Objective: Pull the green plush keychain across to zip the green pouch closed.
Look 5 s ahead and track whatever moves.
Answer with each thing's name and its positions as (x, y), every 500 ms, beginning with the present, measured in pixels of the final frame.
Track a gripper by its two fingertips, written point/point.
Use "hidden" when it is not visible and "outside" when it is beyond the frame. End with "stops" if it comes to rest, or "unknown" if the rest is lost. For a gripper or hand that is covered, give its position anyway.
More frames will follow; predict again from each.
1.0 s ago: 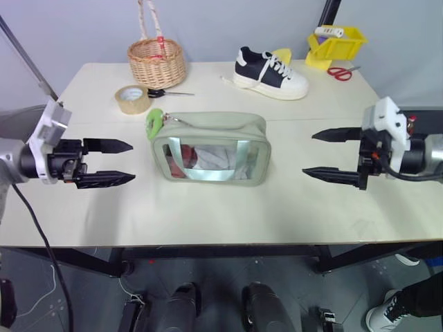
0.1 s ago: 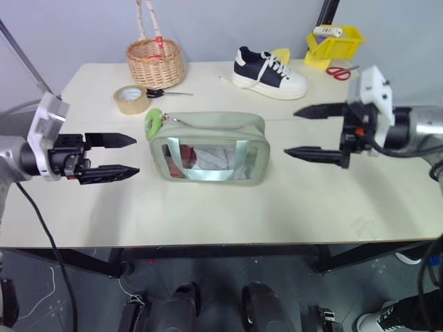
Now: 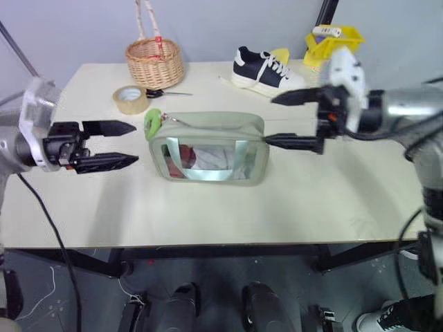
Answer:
green pouch with clear window: (211, 148) (211, 148) (219, 152) (223, 157) (222, 159) (222, 161) (221, 161) (220, 161) (221, 161) stops
green plush keychain: (155, 123) (155, 123) (162, 127) (162, 135) (162, 136) (161, 137) (161, 138) (160, 139) (160, 139) (163, 138) (163, 137)
left gripper: (136, 129)/(139, 158) (134, 124)/(137, 152) (133, 124)/(136, 152) (134, 125)/(136, 153) (135, 126)/(137, 154) (136, 127)/(138, 155) (138, 127)/(140, 155) (139, 127)/(141, 155) (140, 127)/(143, 154) (142, 127)/(149, 149) (160, 131)/(162, 136)
right gripper: (271, 101)/(262, 140) (216, 119)/(209, 145) (218, 137)/(212, 146) (224, 148)/(219, 155) (225, 148)/(219, 157) (226, 148)/(219, 159) (239, 143)/(233, 162) (255, 137)/(250, 165) (267, 136)/(262, 165) (273, 147)/(266, 157) (272, 147)/(265, 156)

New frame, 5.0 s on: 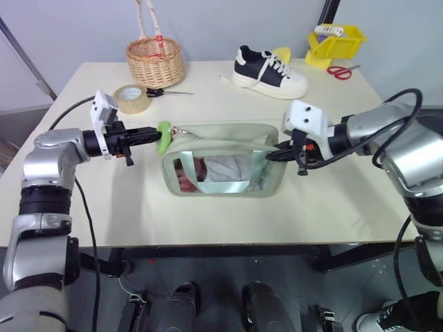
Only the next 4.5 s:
green plush keychain: (163, 137) (181, 135) (199, 133) (213, 132) (214, 133) (216, 134) (232, 128) (287, 120) (307, 167) (290, 180)
left gripper: (160, 131)/(162, 136) (158, 129)/(161, 140) (157, 126)/(161, 143) (159, 133)/(163, 156) (165, 139)/(170, 151) (170, 142)/(174, 147) stops
right gripper: (272, 147)/(265, 156) (272, 146)/(264, 156) (271, 145)/(263, 155) (271, 145)/(262, 155) (268, 145)/(261, 164) (248, 126)/(243, 157) (231, 123)/(226, 134) (288, 113)/(285, 119) (304, 161)/(301, 166) (308, 140)/(294, 162)

